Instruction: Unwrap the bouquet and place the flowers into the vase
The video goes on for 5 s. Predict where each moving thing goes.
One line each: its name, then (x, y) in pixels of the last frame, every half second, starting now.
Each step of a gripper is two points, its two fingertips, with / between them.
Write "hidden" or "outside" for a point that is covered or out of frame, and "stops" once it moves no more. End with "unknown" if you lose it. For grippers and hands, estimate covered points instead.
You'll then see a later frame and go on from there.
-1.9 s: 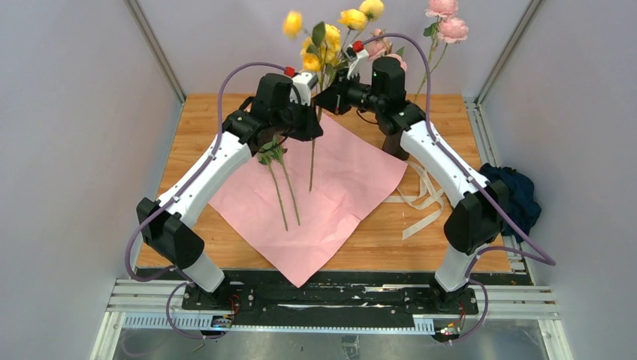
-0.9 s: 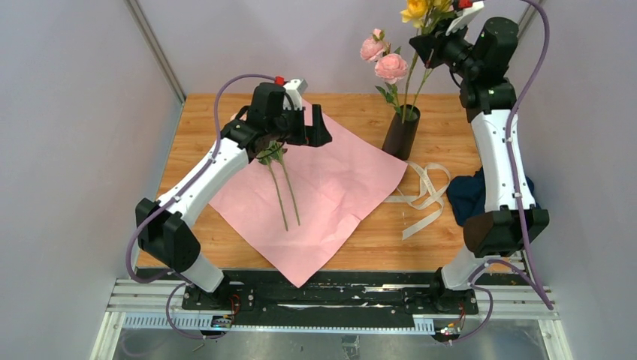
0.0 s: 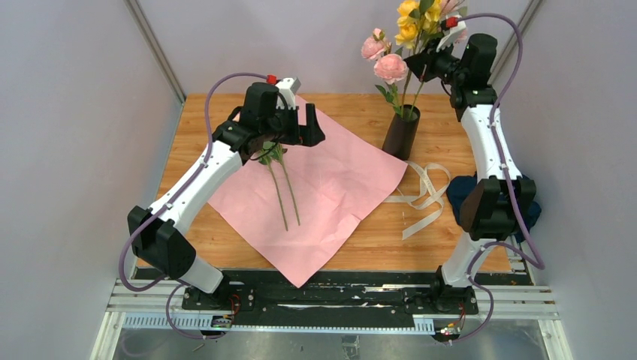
yellow rose stem: (420, 35) (427, 47) (432, 52) (432, 60) stops
pale pink rose stem: (280, 155) (280, 155) (280, 155) (280, 155) (280, 155) (280, 155) (284, 153) (296, 140) (296, 122) (292, 117) (293, 107)
robot's left gripper: (300, 133)/(324, 136) (295, 133)/(321, 136) (291, 137)/(318, 137) (286, 137)/(313, 137) (266, 150)/(293, 146) (276, 167)/(300, 161) (289, 180)/(296, 178) (292, 171)/(292, 171) (292, 142)/(292, 142) (293, 139)/(293, 139) (290, 136)/(290, 136)
robot's right gripper: (406, 59)/(406, 59) (397, 82)/(410, 78) (402, 77)/(423, 70) (395, 111)/(415, 107) (400, 107)/(420, 103) (386, 101)/(403, 93) (374, 108)/(387, 99) (336, 130)/(346, 119) (312, 132)/(327, 131) (287, 113)/(299, 117) (282, 115)/(292, 119)

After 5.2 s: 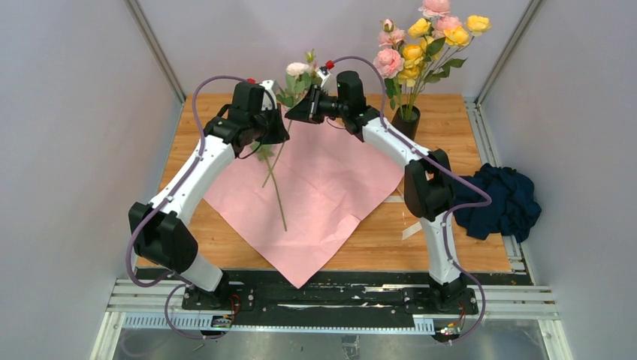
pale pink rose stem: (295, 101) (293, 85) (301, 68) (357, 47) (412, 26) (410, 44) (410, 60) (412, 77) (411, 79) (419, 82) (428, 85)
robot's left gripper: (290, 136)/(290, 136) (264, 135)/(284, 133) (265, 134)/(287, 132) (272, 136)/(292, 134) (272, 138)/(292, 136) (272, 139)/(291, 137) (273, 143)/(292, 141) (272, 144)/(292, 142) (268, 148)/(289, 146) (267, 163)/(286, 159) (264, 173)/(280, 169)
robot's right gripper: (286, 116)/(287, 117) (282, 120)/(282, 120) (292, 103)/(292, 103) (362, 62)/(362, 61) (408, 41)/(408, 41) (404, 66)/(404, 66) (403, 89)/(403, 89) (400, 105)/(403, 104) (394, 106)/(411, 98) (409, 104)/(431, 95) (410, 105)/(433, 95)

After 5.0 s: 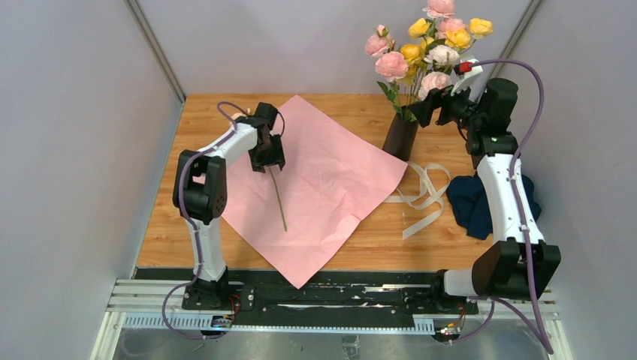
pale pink rose stem: (427, 85) (442, 91) stops
peach rose stem: (263, 156) (265, 157) (268, 149) (271, 141) (276, 131) (288, 111) (295, 96) (288, 93) (296, 104) (306, 115) (306, 116)
robot's left gripper: (264, 172)/(280, 169) (271, 179)/(274, 178) (273, 179)/(273, 179) (276, 176)/(276, 176) (279, 156)/(279, 156) (293, 142)/(293, 142) (299, 142)/(299, 142) (293, 144)/(293, 144) (299, 148)/(299, 148) stops
robot's right gripper: (410, 105)/(433, 95) (409, 105)/(430, 95) (408, 106)/(428, 97) (404, 99)/(424, 86) (346, 119)/(359, 108) (303, 128)/(316, 120) (293, 134)/(304, 127) (289, 135)/(299, 128) (298, 122)/(310, 115) (301, 112)/(312, 106) (297, 128)/(305, 124)

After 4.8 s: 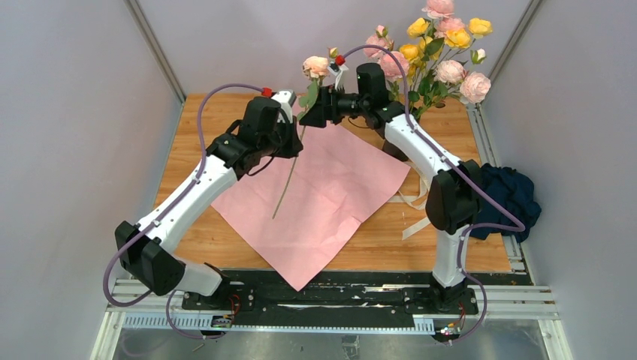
peach rose stem: (307, 113) (304, 104) (320, 76) (373, 52) (407, 40) (411, 44) (402, 57) (400, 63) (398, 69) stops
robot's left gripper: (303, 146)/(303, 146) (303, 149)/(303, 149) (292, 148)/(313, 151) (293, 149)/(314, 152) (294, 151)/(315, 154) (295, 153)/(315, 157) (296, 154)/(316, 158) (297, 157)/(317, 161) (299, 159)/(318, 163) (300, 159)/(320, 162) (300, 154)/(326, 157)
robot's right gripper: (300, 122)/(311, 117) (296, 127)/(296, 127) (302, 104)/(302, 103) (365, 62)/(365, 61) (408, 51)/(409, 50) (414, 59)/(415, 59) (403, 90)/(404, 89) (400, 97)/(400, 97) (391, 104)/(410, 95) (392, 96)/(414, 85) (399, 84)/(424, 70)

